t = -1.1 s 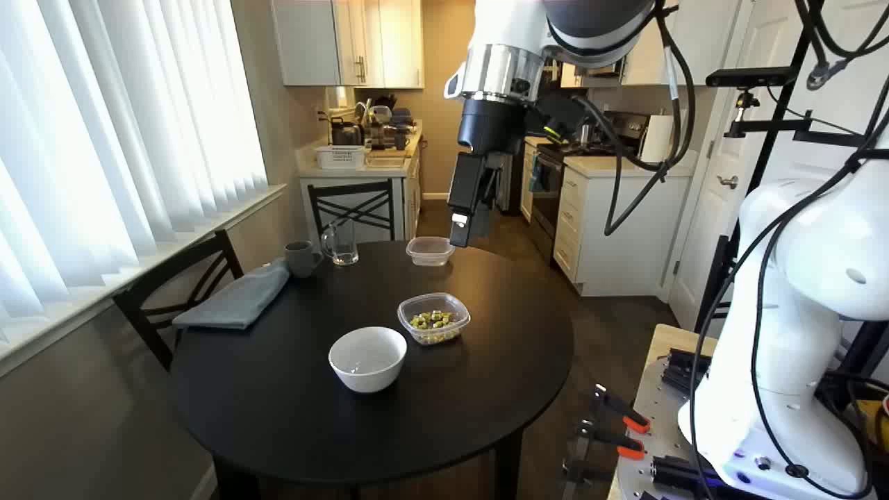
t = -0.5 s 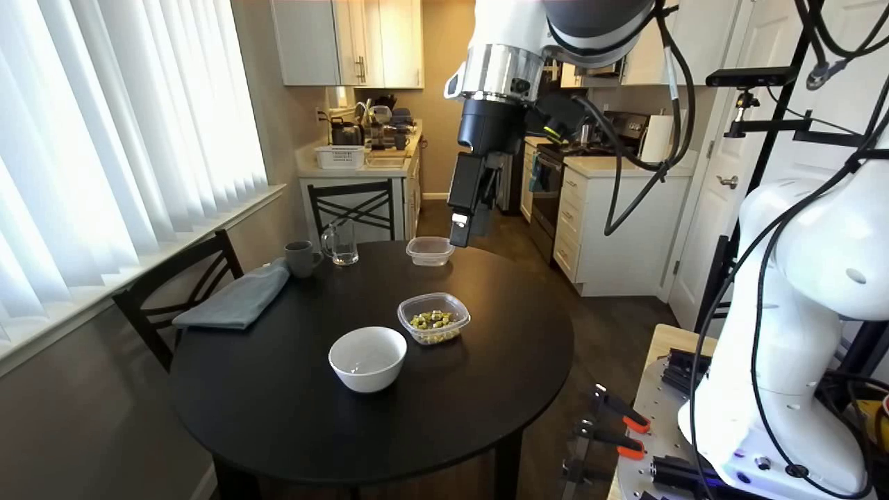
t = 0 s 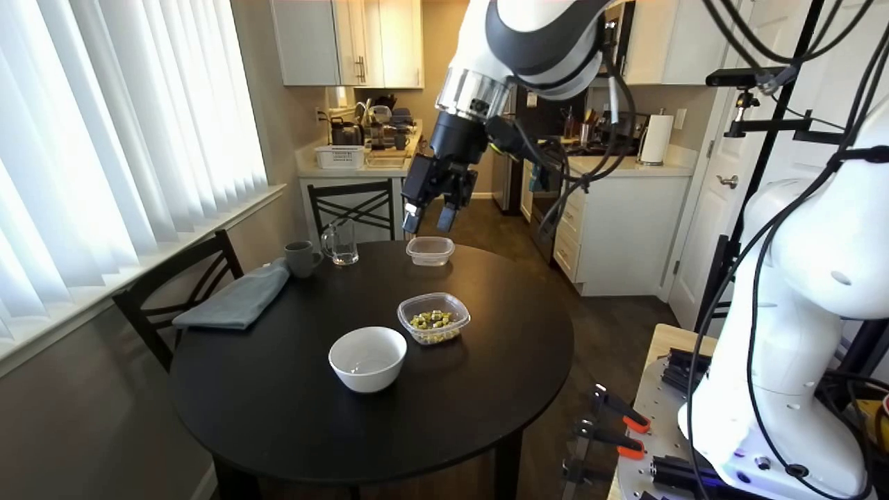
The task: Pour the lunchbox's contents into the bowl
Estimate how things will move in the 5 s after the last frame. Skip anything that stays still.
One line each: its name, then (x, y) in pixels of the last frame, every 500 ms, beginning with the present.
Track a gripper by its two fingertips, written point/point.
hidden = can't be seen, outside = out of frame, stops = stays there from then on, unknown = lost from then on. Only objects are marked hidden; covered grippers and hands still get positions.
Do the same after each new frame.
gripper: (443, 230)/(412, 232) (411, 282)/(373, 280) (412, 280)/(372, 276) (414, 288)/(373, 286) (409, 283)/(369, 277) (415, 274)/(380, 267) (416, 282)/(383, 280) (419, 296)/(387, 298) (420, 313)/(390, 317) (411, 317)/(396, 320) (405, 318)/(403, 318)

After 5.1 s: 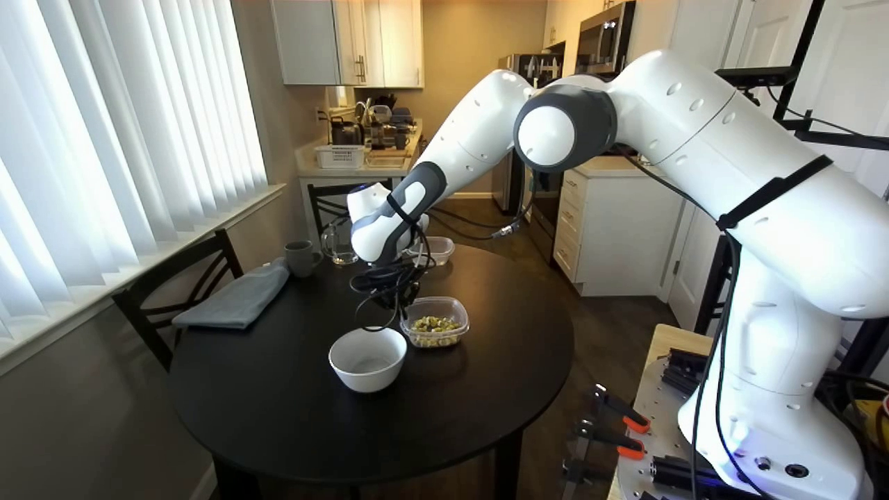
clear plastic lunchbox: (435, 321) (421, 320) (413, 311) (413, 315) (398, 321) (364, 313) (343, 303) (339, 297) (337, 295) (337, 300) (333, 302)
small yellow food pieces: (435, 329) (420, 329) (413, 320) (413, 325) (397, 333) (362, 325) (345, 319) (346, 321) (351, 331) (360, 346) (365, 352)
gripper: (406, 317)/(403, 318) (397, 308)/(394, 309) (390, 282)/(387, 281) (395, 294)/(393, 294) (382, 294)/(379, 294) (348, 283)/(345, 281) (334, 270)/(332, 268) (330, 258)/(328, 256) (339, 258)/(337, 256) (340, 265)/(338, 262) (337, 265)/(335, 263)

